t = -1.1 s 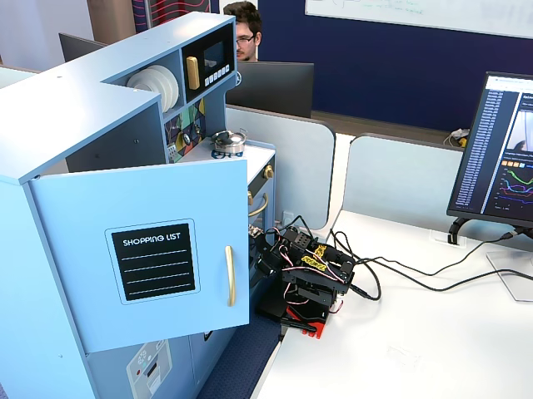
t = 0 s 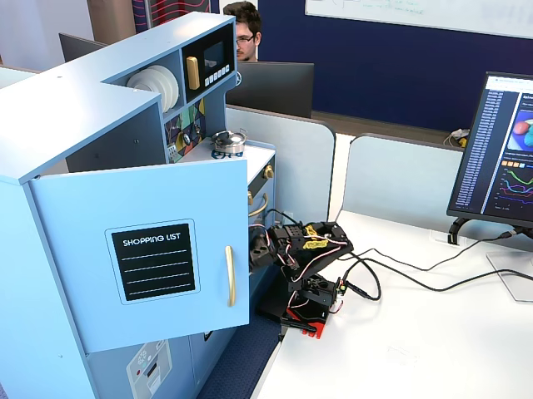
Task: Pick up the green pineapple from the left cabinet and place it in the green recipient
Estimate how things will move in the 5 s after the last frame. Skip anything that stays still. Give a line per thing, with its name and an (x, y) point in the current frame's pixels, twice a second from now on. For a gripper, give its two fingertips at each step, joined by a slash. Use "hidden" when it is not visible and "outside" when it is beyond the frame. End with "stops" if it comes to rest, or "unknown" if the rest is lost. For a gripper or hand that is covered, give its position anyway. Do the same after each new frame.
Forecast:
black robot gripper: (214, 271)/(218, 264) (190, 265)/(199, 248) (171, 269)/(182, 248) (161, 270)/(172, 249) (154, 269)/(164, 251) (152, 262)/(159, 250) (194, 239)/(201, 228) (183, 206)/(190, 195) (171, 173)/(180, 161) (166, 169)/(178, 154) (188, 184)/(198, 169)

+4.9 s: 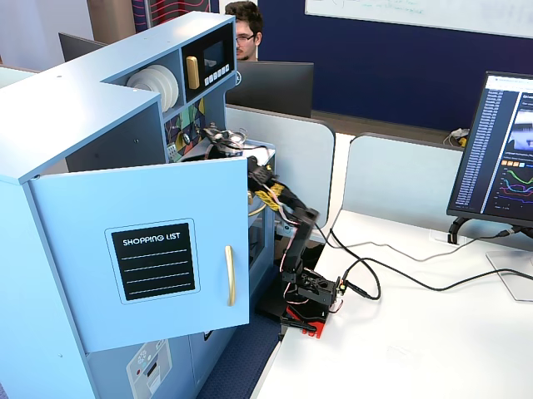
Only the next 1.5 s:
black robot gripper: (180, 172)/(191, 156) (221, 233)/(229, 220) (229, 272)/(233, 265) (231, 280)/(234, 274)

